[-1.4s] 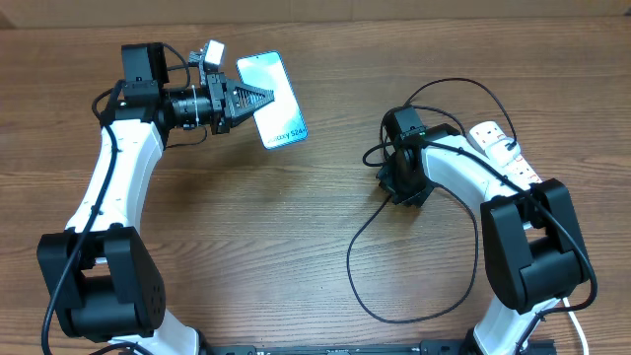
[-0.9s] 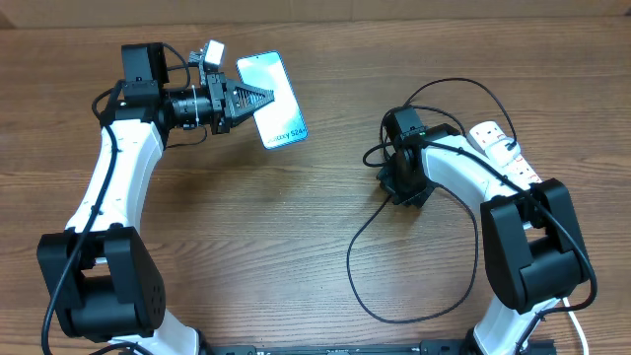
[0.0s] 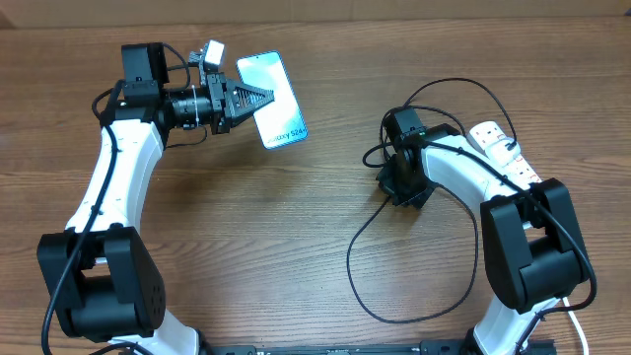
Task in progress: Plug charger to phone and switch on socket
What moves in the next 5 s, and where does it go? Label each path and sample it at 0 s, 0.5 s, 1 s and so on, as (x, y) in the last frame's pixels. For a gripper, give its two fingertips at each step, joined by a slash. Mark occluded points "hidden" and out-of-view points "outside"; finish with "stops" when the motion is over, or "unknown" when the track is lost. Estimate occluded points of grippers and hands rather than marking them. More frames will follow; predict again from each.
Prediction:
blue-screen Galaxy phone: (272, 100) (272, 100) (272, 100) (272, 100) (272, 100) (272, 97) (270, 80) (312, 90) (318, 91) (285, 106) (252, 121)
black charging cable plug: (397, 187) (397, 187) (397, 187) (396, 186) (390, 182) (380, 166) (362, 154) (346, 169) (331, 178) stops
robot's left gripper: (271, 99)/(271, 99) (271, 99)/(271, 99) (271, 99)/(271, 99) (271, 99)/(271, 99) (271, 99)/(271, 99) (271, 98)/(271, 98) (272, 81)/(272, 81) (311, 90)/(311, 90) (317, 91)/(317, 91) (275, 110)/(275, 110) (249, 121)/(249, 121)
robot's right gripper: (392, 195)/(396, 198) (390, 193)/(397, 199) (392, 196)/(395, 198) (392, 196)/(392, 196) (388, 194)/(388, 194) (382, 171)/(382, 171) (360, 170)/(360, 170) (348, 185)/(348, 185) (343, 187)/(343, 187) (338, 185)/(375, 182) (319, 142)/(368, 143)

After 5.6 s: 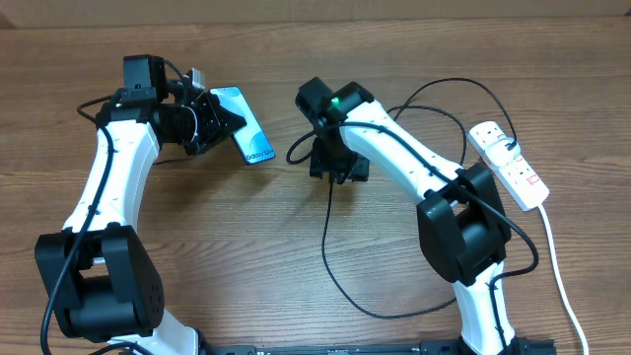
blue-screen Galaxy phone: (243, 125) (243, 126) (243, 126) (243, 126) (245, 121) (256, 92) (269, 76) (289, 81) (293, 82) (294, 80) (300, 77)
black charging cable plug: (331, 178) (331, 178) (331, 178) (331, 178) (330, 178) (325, 173) (314, 153) (313, 146) (316, 142) stops
robot's left gripper: (241, 125)/(241, 125) (241, 126)/(241, 126) (241, 126)/(241, 126) (241, 126)/(241, 126) (241, 126)/(241, 126) (256, 93)/(256, 93) (266, 72)/(266, 72) (295, 83)/(295, 83) (295, 83)/(295, 83) (295, 82)/(295, 82) (303, 82)/(303, 82)
robot's right gripper: (325, 175)/(354, 177) (329, 187)/(349, 189) (333, 186)/(338, 187) (332, 185)/(337, 186) (333, 185)/(333, 185) (328, 185)/(328, 185) (318, 160)/(318, 160) (311, 166)/(311, 166) (323, 158)/(323, 158) stops

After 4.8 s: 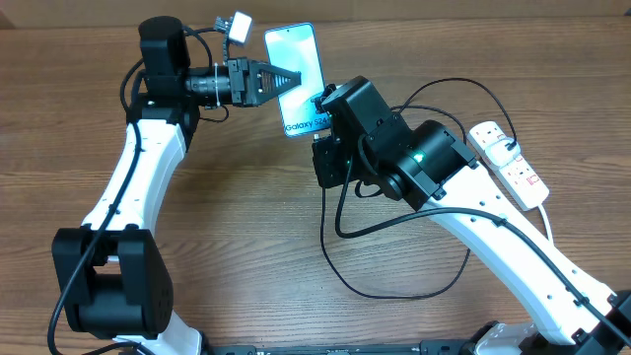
robot's right gripper: (323, 158)/(323, 158) (323, 158)/(323, 158) (321, 156)/(321, 156) (325, 155)/(325, 155) (326, 156)/(326, 156) (326, 155)/(326, 155) (327, 152)/(327, 152) (326, 150)/(326, 150) (325, 148)/(325, 148) (323, 147)/(325, 146) (320, 147)/(331, 144)

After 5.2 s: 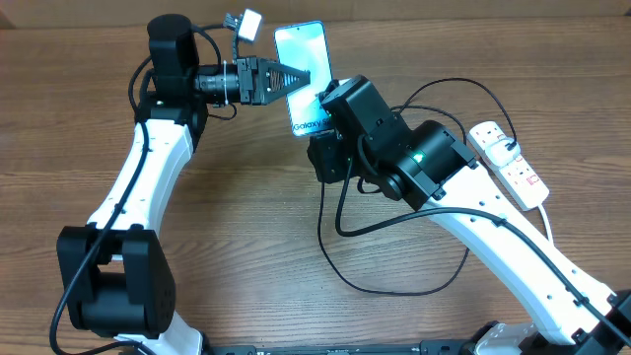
blue-screen Galaxy phone: (306, 78) (307, 126) (311, 137) (314, 159) (309, 161) (306, 163) stops
black charging cable plug: (315, 137) (315, 176) (314, 185) (317, 202) (314, 201) (310, 204) stops
robot's left gripper: (307, 81)/(307, 81) (307, 126)/(307, 126) (309, 137)/(309, 137) (313, 158)/(314, 158) (305, 160)/(311, 158) (295, 164)/(314, 157) (261, 167)/(293, 152) (218, 94)/(264, 88) (150, 127)/(209, 112) (157, 131)/(213, 115) (166, 133)/(219, 118)
robot's right gripper: (312, 156)/(348, 147) (355, 134)/(410, 135) (383, 128)/(438, 137) (383, 136)/(437, 145) (383, 136)/(437, 145) (383, 137)/(437, 145) (385, 139)/(439, 147) (477, 116)/(527, 143) (544, 116)/(587, 154) (571, 126)/(613, 160) (558, 128)/(604, 157)

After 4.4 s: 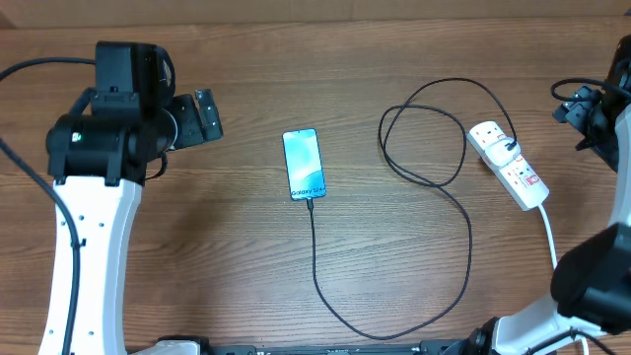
robot's left gripper: (155, 130)/(212, 115) (165, 133)/(218, 118) (160, 120)/(214, 105) (190, 116)/(242, 105) (194, 138)/(254, 140) (184, 176)/(242, 174) (194, 174)/(250, 172) (210, 174)/(262, 174) (204, 158)/(259, 165) (209, 161)/(262, 166) (209, 161)/(262, 167)
robot's right gripper: (570, 123)/(612, 158) (561, 127)/(607, 156) (550, 131)/(595, 159) (548, 134)/(594, 162) (549, 129)/(594, 158) (539, 144)/(582, 171) (538, 146)/(580, 170) (529, 153)/(570, 176) (528, 153)/(569, 175) (528, 153)/(568, 176) (523, 157)/(562, 181)

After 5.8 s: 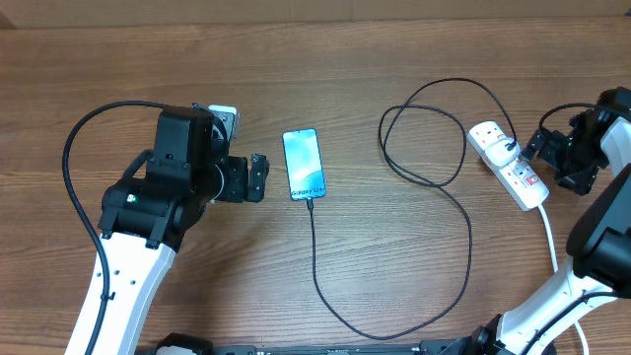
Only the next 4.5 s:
robot's right gripper: (521, 158)/(559, 183) (521, 158)/(558, 183) (518, 160)/(555, 185) (516, 164)/(553, 190) (535, 135)/(579, 166) (510, 158)/(565, 181) (495, 217)/(550, 238) (493, 219)/(548, 239) (470, 207)/(525, 208) (447, 222)/(501, 209)

